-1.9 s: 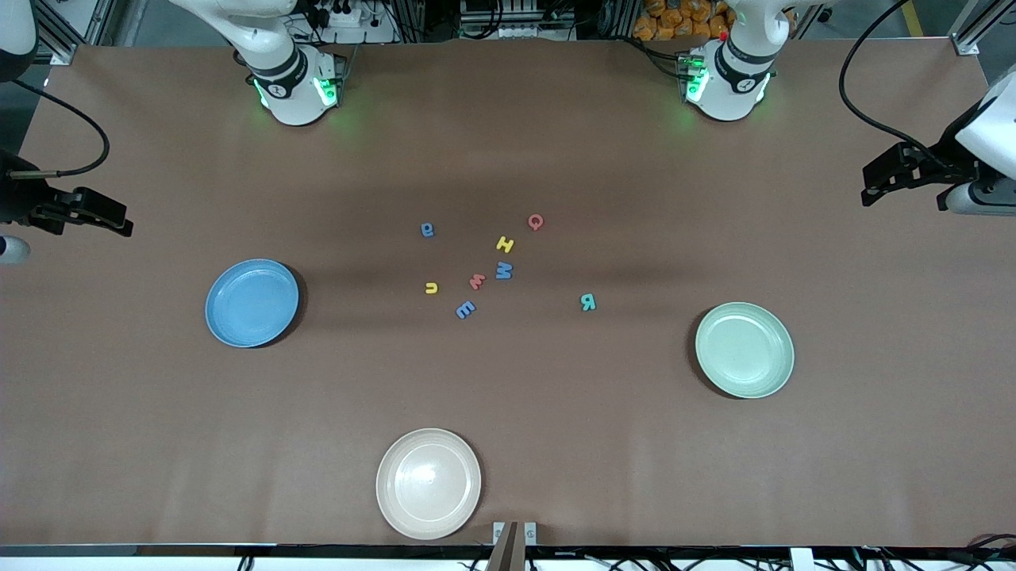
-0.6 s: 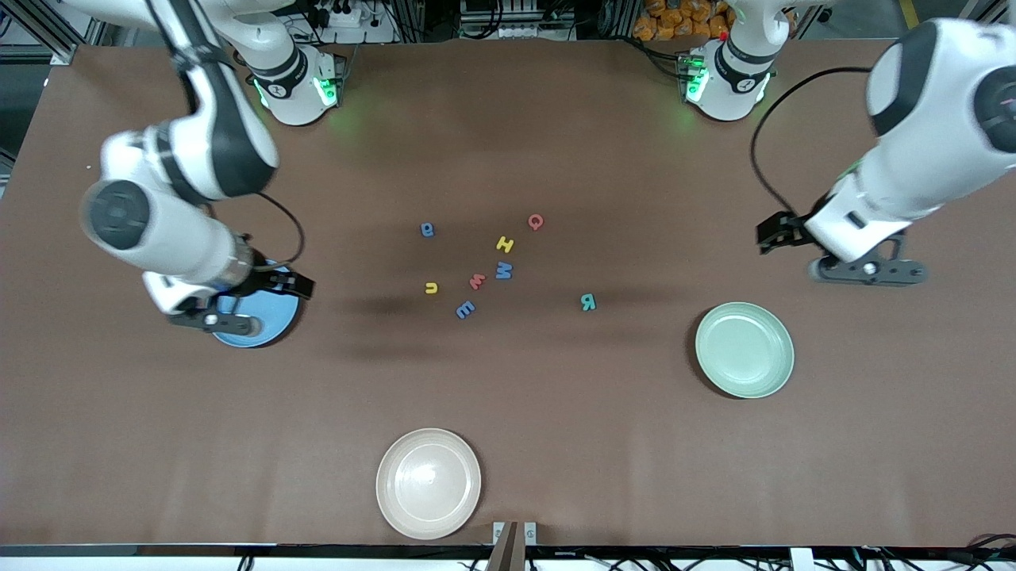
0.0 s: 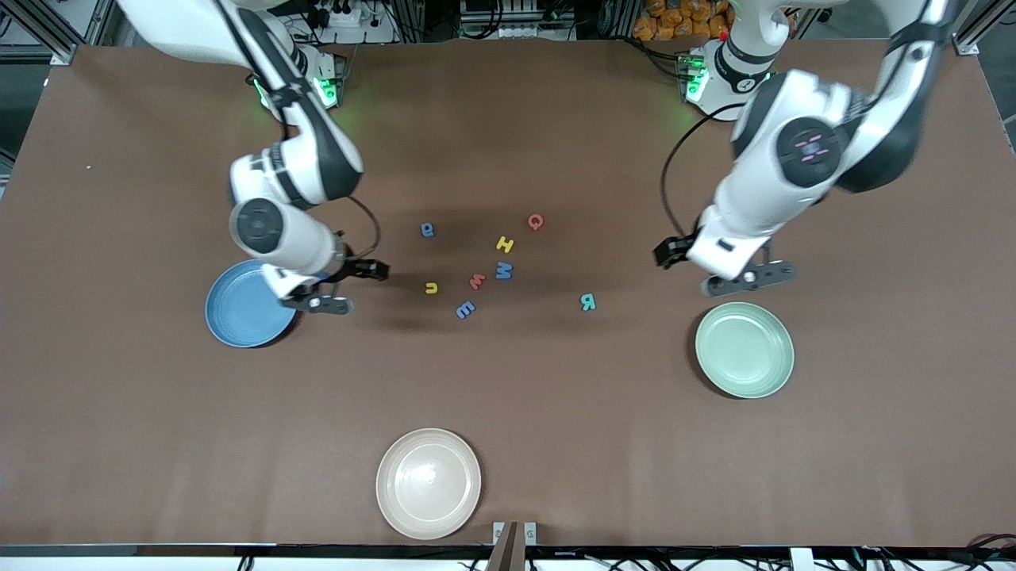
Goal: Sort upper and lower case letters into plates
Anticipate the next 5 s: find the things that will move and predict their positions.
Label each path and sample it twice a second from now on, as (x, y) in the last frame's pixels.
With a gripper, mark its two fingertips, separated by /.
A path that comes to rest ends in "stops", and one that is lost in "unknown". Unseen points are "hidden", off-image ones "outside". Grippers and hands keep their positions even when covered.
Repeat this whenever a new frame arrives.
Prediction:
blue letter g: (427, 228) (427, 228) hidden hidden hidden hidden hidden hidden hidden hidden (238, 314)
robot's left gripper: (667, 265)/(717, 254) (603, 281)/(645, 263) (587, 292)/(627, 276) (581, 298)/(618, 286) (576, 301)/(610, 291) (577, 302)/(607, 293) (577, 303)/(606, 295) (582, 303)/(598, 298) (586, 309)/(599, 305) (677, 327)/(692, 324) (743, 337)/(758, 336)
robot's right gripper: (337, 270)/(379, 276) (391, 249)/(431, 250) (407, 239)/(445, 237) (409, 234)/(443, 232) (414, 233)/(440, 231) (418, 232)/(437, 231) (420, 231)/(431, 231) (359, 257)/(371, 258) (245, 291)/(258, 292) (249, 295)/(281, 299) (337, 281)/(375, 287)

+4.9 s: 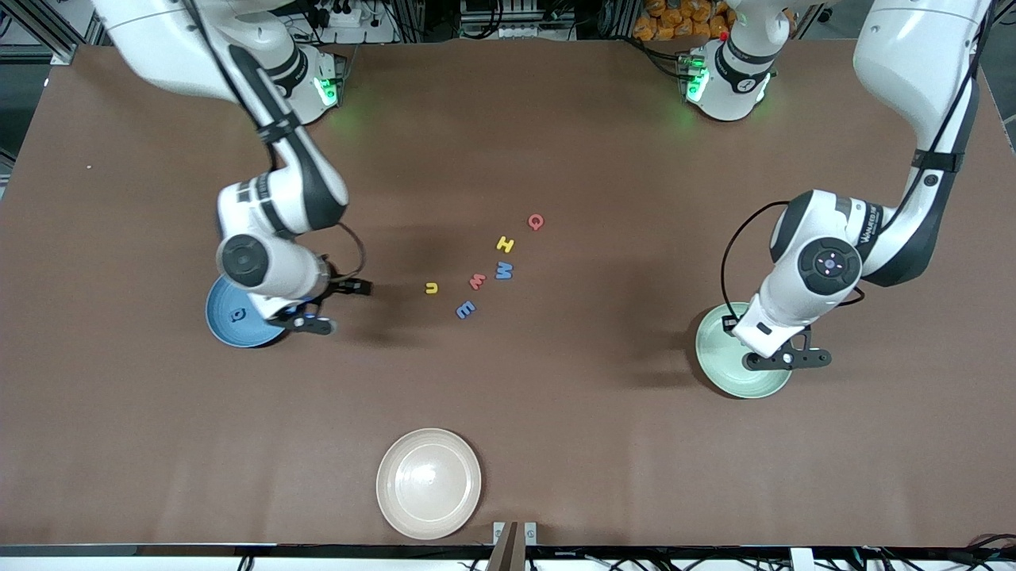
yellow letter u: (430, 287) (430, 287) (430, 287) (430, 287) (430, 287) (426, 289) (389, 298) (309, 304) (256, 306) hidden (257, 309)
robot's left gripper: (741, 336)/(756, 335) (734, 339)/(759, 337) (692, 329)/(738, 323) (621, 295)/(665, 282) (557, 267)/(595, 249) (533, 255)/(568, 235) (528, 248)/(561, 228) (520, 236)/(551, 216) (521, 231)/(553, 212) (522, 231)/(548, 214) (530, 230)/(543, 223)
robot's right gripper: (327, 282)/(366, 289) (409, 268)/(444, 273) (413, 278)/(444, 282) (416, 281)/(441, 284) (420, 283)/(435, 285) (421, 285)/(432, 286) (387, 288)/(398, 290) (311, 299)/(323, 299) (245, 299)/(268, 298) (296, 297)/(337, 302) (374, 292)/(414, 302)

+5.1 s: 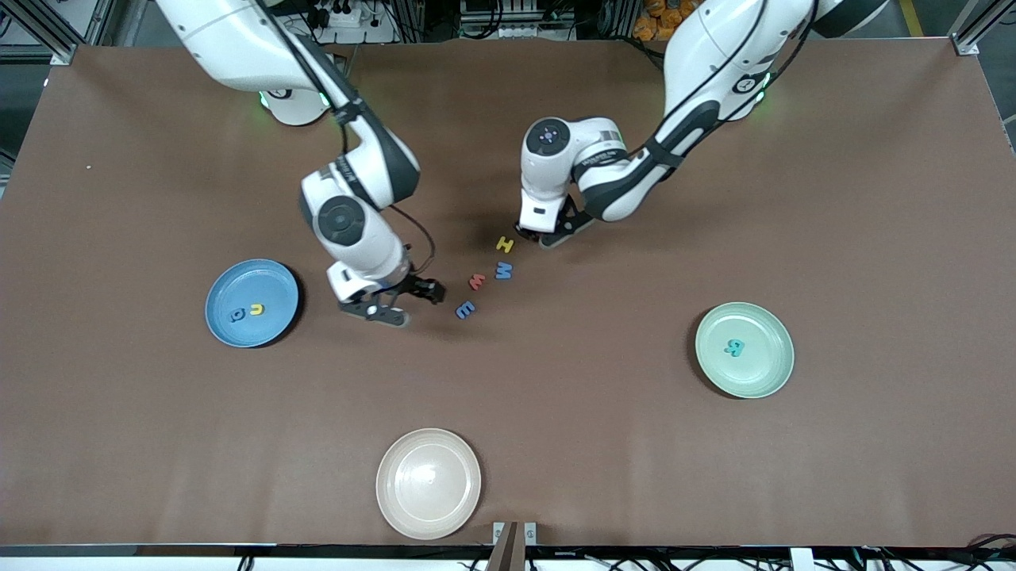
robot's left gripper: (534, 236)/(547, 228) (583, 281)/(596, 273) (668, 327)/(684, 321) (739, 341)/(756, 336) (736, 345)/(767, 338) (711, 340)/(755, 330) (657, 327)/(698, 310) (615, 308)/(655, 291) (580, 283)/(624, 281) (540, 269)/(582, 277) (531, 275)/(569, 282)
robot's right gripper: (393, 290)/(432, 300) (417, 294)/(455, 301) (432, 301)/(469, 304) (442, 310)/(479, 308) (446, 312)/(479, 310) (449, 315)/(474, 313) (453, 316)/(472, 315) (429, 322)/(448, 323) (361, 315)/(381, 314) (288, 319)/(307, 315) (264, 321)/(283, 312)

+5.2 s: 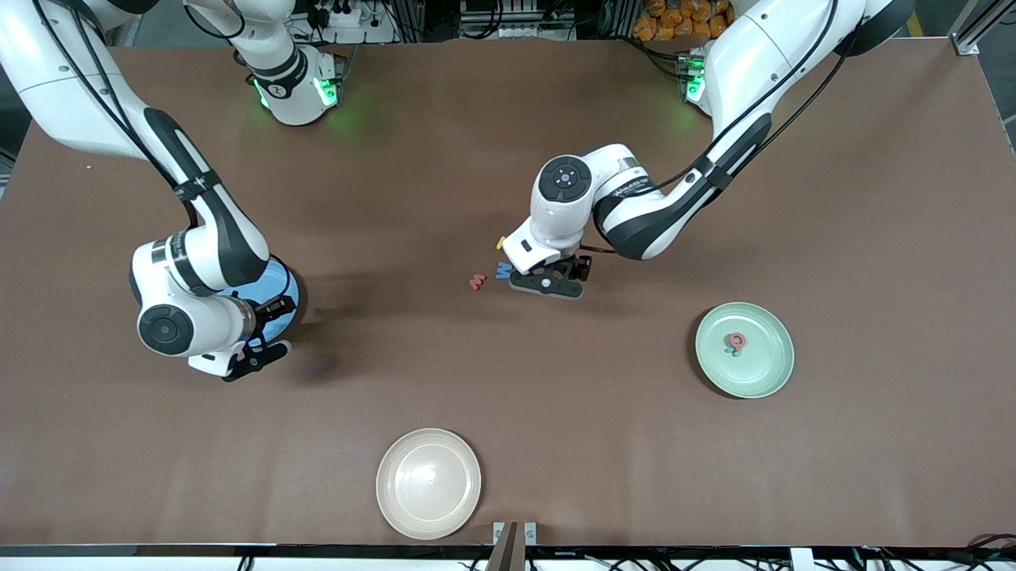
robot's left gripper: (528, 273)/(566, 280) (509, 265)/(546, 267) (496, 263)/(531, 264) stops
robot's right gripper: (257, 322)/(286, 308) (286, 320)/(328, 313) (360, 299)/(399, 299) (377, 292)/(416, 292) (374, 293)/(412, 294) (365, 296)/(402, 298) (361, 296)/(400, 298) (374, 291)/(411, 292) (392, 280)/(429, 282) (405, 276)/(440, 276) (348, 293)/(383, 286)

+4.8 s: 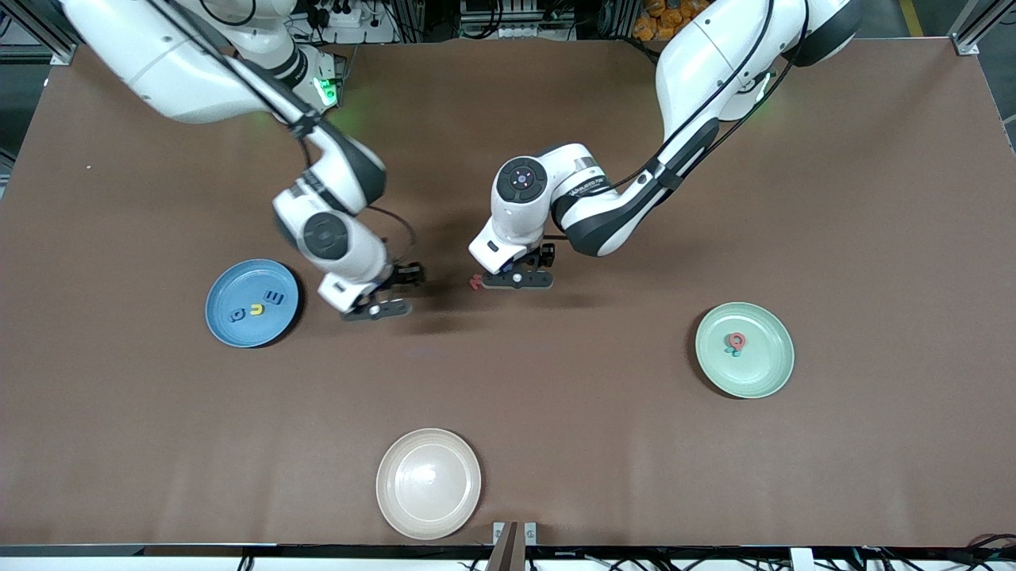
robot's left gripper: (496, 268)/(532, 268) (497, 266)/(532, 266) (496, 263)/(530, 263) (494, 269)/(527, 270) (491, 269)/(523, 270) (492, 271)/(521, 272) (492, 270)/(519, 270) (499, 275)/(514, 275) (534, 296)/(550, 294) (643, 315)/(660, 310) (736, 332)/(754, 328)
robot's right gripper: (379, 287)/(414, 282) (267, 304)/(301, 294) (242, 303)/(276, 293) (236, 304)/(269, 294) (236, 304)/(270, 294) (236, 305)/(270, 295) (235, 305)/(270, 295) (235, 305)/(270, 296) (281, 298)/(317, 294) (379, 280)/(414, 283) (373, 286)/(407, 291)

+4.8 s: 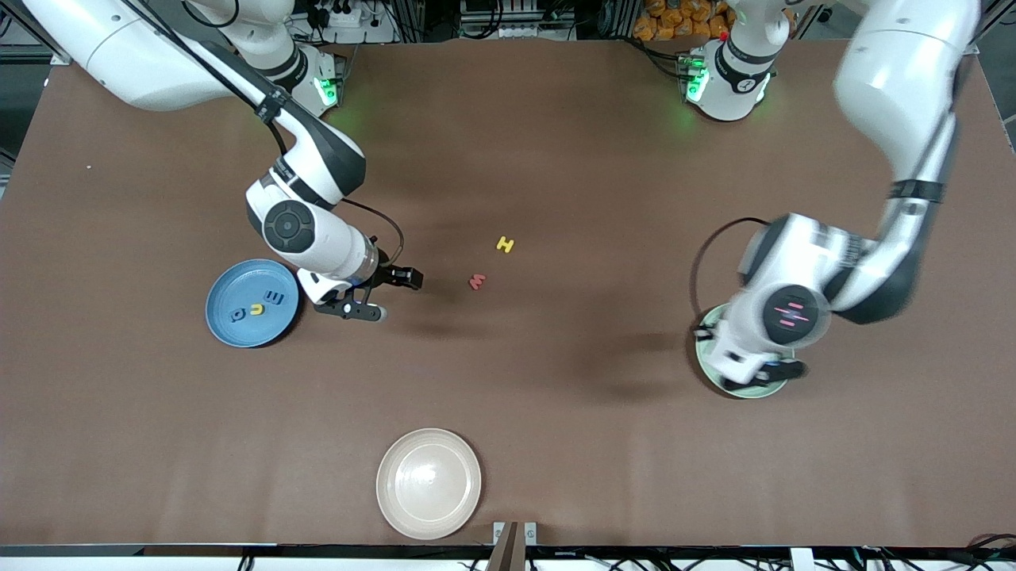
robot's left gripper: (714, 331)/(732, 327) (731, 334)/(748, 330) (726, 338)/(761, 331) (716, 340)/(763, 333) (678, 322)/(727, 321) (677, 313)/(726, 312) (674, 310)/(723, 310) (673, 309)/(721, 309) (669, 307)/(718, 307) (656, 301)/(704, 302) (638, 293)/(686, 291)
robot's right gripper: (380, 281)/(414, 285) (372, 292)/(406, 299) (396, 289)/(429, 298) (448, 282)/(480, 290) (456, 280)/(485, 286) (459, 277)/(486, 283) (462, 278)/(486, 284) (465, 280)/(484, 284) (468, 281)/(480, 284) stops

